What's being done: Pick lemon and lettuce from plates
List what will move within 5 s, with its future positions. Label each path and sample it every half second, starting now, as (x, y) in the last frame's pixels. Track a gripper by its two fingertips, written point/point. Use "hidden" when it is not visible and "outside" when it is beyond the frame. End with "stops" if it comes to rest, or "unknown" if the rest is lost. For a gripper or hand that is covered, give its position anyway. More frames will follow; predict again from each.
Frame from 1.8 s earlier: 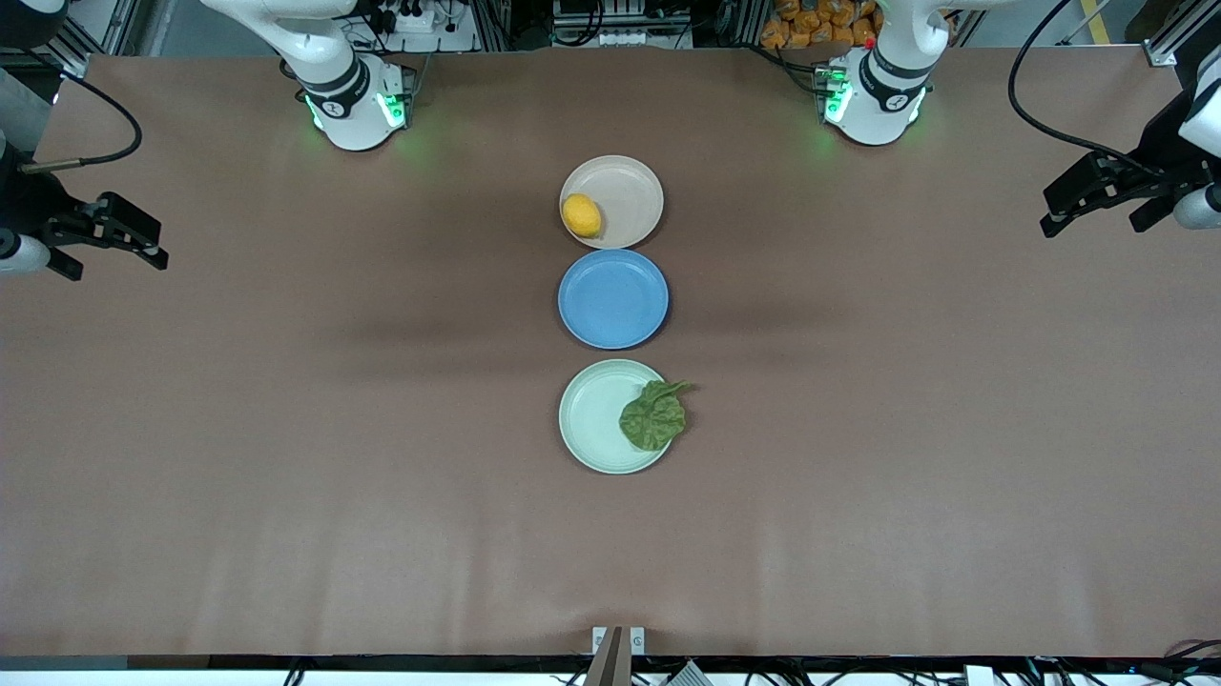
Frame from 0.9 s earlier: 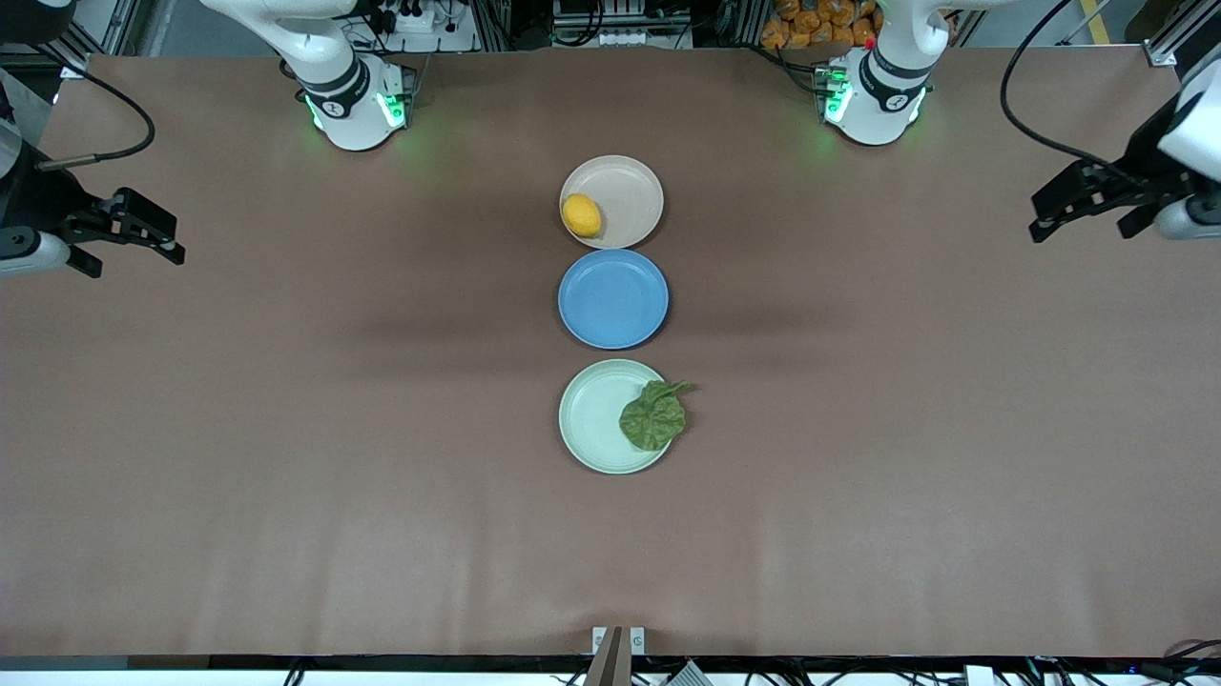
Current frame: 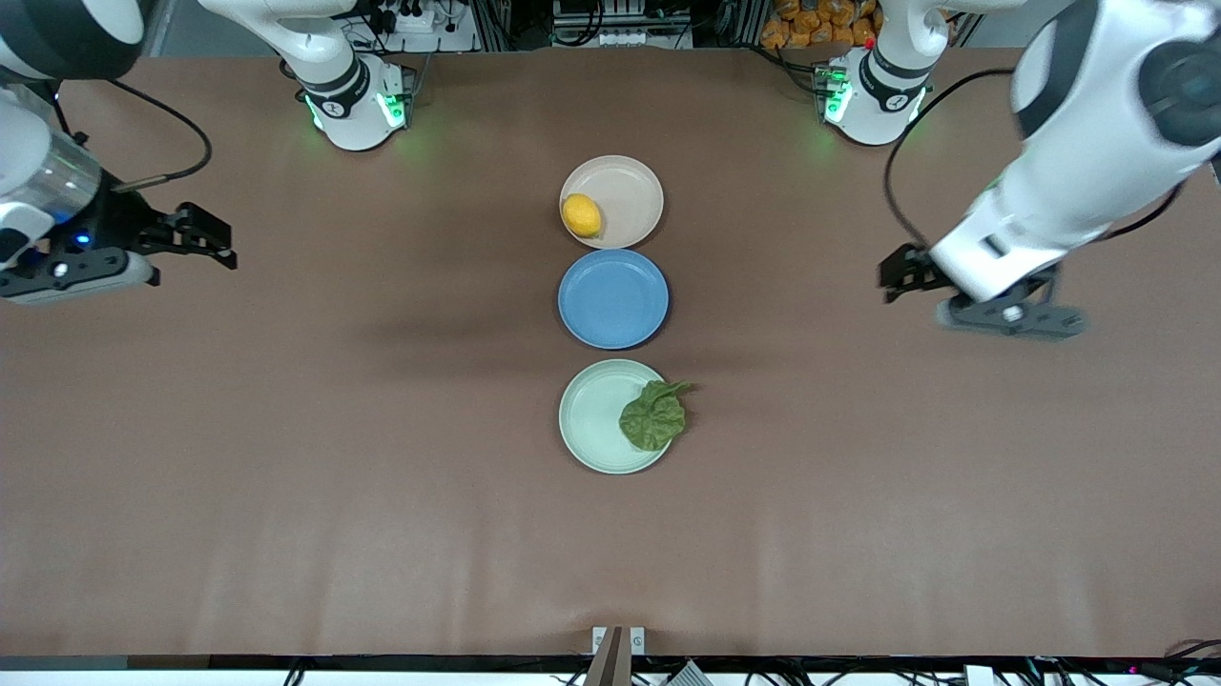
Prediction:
green lettuce leaf: (654, 415) (654, 415) (654, 415) (654, 415) (654, 415) (654, 415) (653, 415) (652, 416) (650, 420) (669, 429) (728, 442)
robot's left gripper: (886, 299)/(959, 308) (773, 343)/(838, 352) (703, 361)/(763, 373) (672, 388)/(729, 400) (641, 396)/(695, 409) (629, 396)/(679, 409) (631, 402)/(671, 412) (636, 403)/(664, 411) (649, 407)/(650, 407) (653, 419)/(654, 420) (699, 434)/(700, 434)
robot's right gripper: (163, 278)/(234, 263) (232, 289)/(297, 274) (275, 287)/(335, 275) (342, 272)/(397, 261) (407, 246)/(458, 229) (418, 234)/(469, 217) (425, 226)/(474, 214) (461, 216)/(508, 210) (536, 197)/(583, 198) (552, 204)/(597, 204) (559, 206)/(604, 204)

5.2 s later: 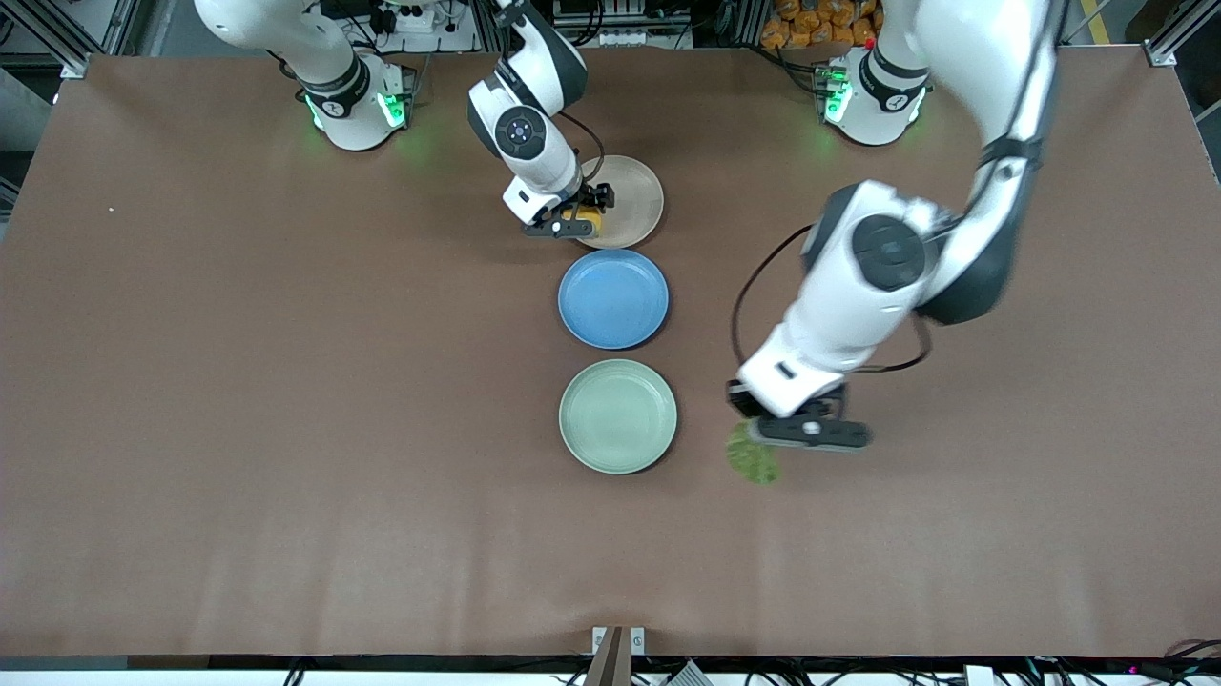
yellow lemon: (582, 215) (589, 215) (575, 219) (520, 254) (453, 296) (377, 338) (329, 371) stops
green lettuce leaf: (757, 448) (864, 434) (926, 425) (932, 429) (931, 434) (920, 434) stops
robot's left gripper: (757, 426)/(758, 426) (870, 411)/(871, 411) (928, 409)/(929, 409) (943, 418)/(944, 418) (931, 423)/(933, 423) (915, 423)/(916, 423) (898, 423)/(922, 426) (913, 434)/(969, 441) (966, 429)/(1028, 433) (988, 421)/(1056, 426) (1012, 406)/(1085, 412)
robot's right gripper: (562, 209)/(602, 208) (572, 210)/(606, 209) (558, 209)/(593, 209) (501, 233)/(537, 238) (433, 283)/(469, 284) (351, 337)/(386, 329) (296, 374)/(331, 362) (280, 385)/(325, 366) (261, 398)/(310, 378) (231, 394)/(282, 373) (205, 348)/(264, 331)

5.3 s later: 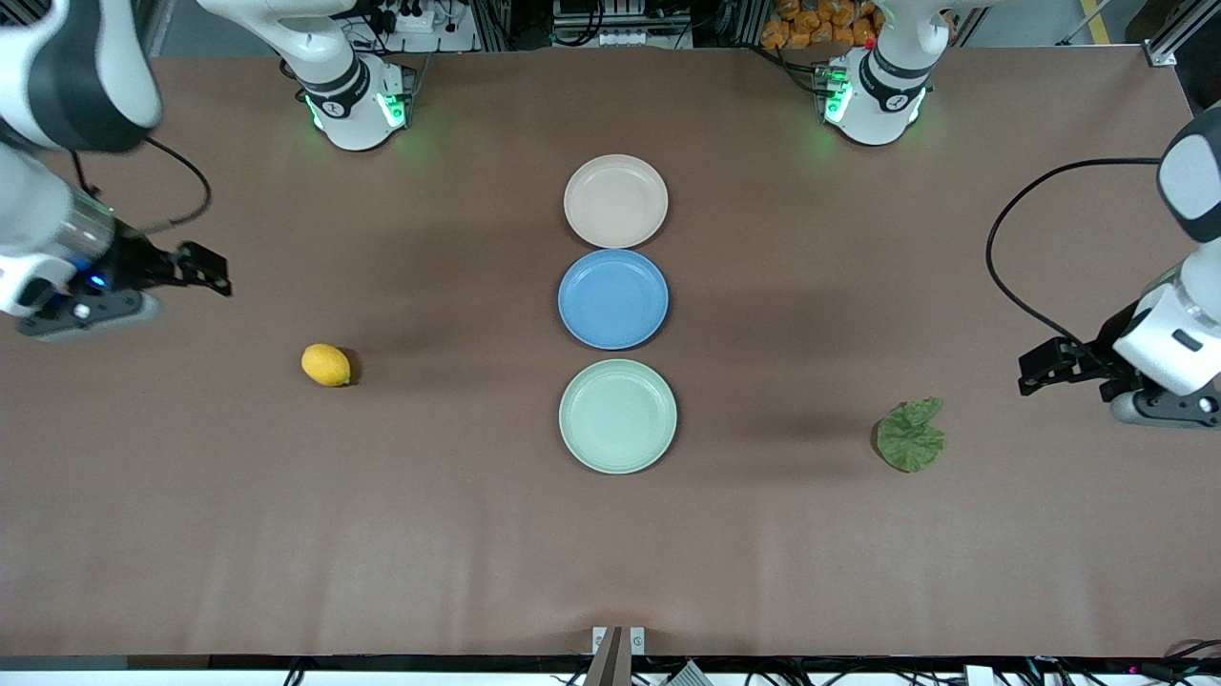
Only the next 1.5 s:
robot's left gripper: (1025, 390)/(1100, 394) (1043, 365)/(1120, 366) (1056, 327)/(1135, 329) (1067, 301)/(1148, 302)
robot's right gripper: (159, 305)/(225, 290) (99, 281)/(174, 269) (62, 272)/(144, 259) (55, 265)/(137, 252)

